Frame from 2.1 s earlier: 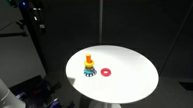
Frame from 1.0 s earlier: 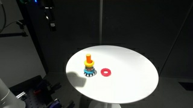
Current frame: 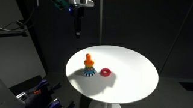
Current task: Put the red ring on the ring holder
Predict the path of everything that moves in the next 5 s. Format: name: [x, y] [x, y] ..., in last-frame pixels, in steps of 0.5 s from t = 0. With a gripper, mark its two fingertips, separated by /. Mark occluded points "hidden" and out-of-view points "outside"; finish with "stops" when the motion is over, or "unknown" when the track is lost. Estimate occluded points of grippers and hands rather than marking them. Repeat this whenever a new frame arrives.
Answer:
gripper: [77, 39]/[77, 36] [88, 48]/[87, 43] [96, 56]/[95, 50] [96, 56]/[96, 50] [103, 60]/[102, 53] [107, 66]/[106, 59] [106, 75]/[105, 67] [106, 80]/[105, 72] [106, 79]/[105, 72] [106, 78]/[105, 71] [108, 80]/[106, 73]

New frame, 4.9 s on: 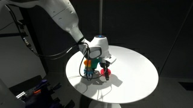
red ring: [106, 72] [107, 75] [109, 73] [108, 68] [103, 61] [99, 54] [93, 52] [88, 52] [87, 54] stops
gripper: [107, 80]/[106, 73] [109, 80]/[108, 76] [110, 79]/[110, 76] [111, 72]/[111, 69] [109, 64]/[108, 61] [103, 58]/[102, 56] [95, 55]/[94, 53] [90, 57]/[89, 55] [88, 58]/[87, 57] stops

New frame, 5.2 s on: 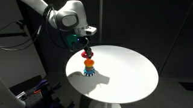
gripper: [90, 59]/[88, 57] [90, 60]/[87, 56] [91, 61]/[87, 55] [91, 60]/[87, 55] [90, 60]/[87, 55] [90, 60]/[86, 54] [89, 59]/[86, 53] [89, 57]/[86, 52] [90, 58]/[88, 52] [91, 58]/[89, 53] [93, 58]/[91, 53]

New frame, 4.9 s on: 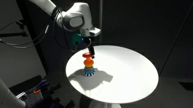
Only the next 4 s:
red ring: [88, 55] [88, 55] [88, 55] [88, 55] [88, 55] [88, 55] [89, 58] [89, 60] [89, 60]
gripper: [93, 59]/[91, 53] [94, 58]/[92, 52] [93, 57]/[91, 52] [91, 57]/[89, 51] [90, 58]/[89, 52] [90, 59]/[89, 53] [90, 61]/[88, 55] stops

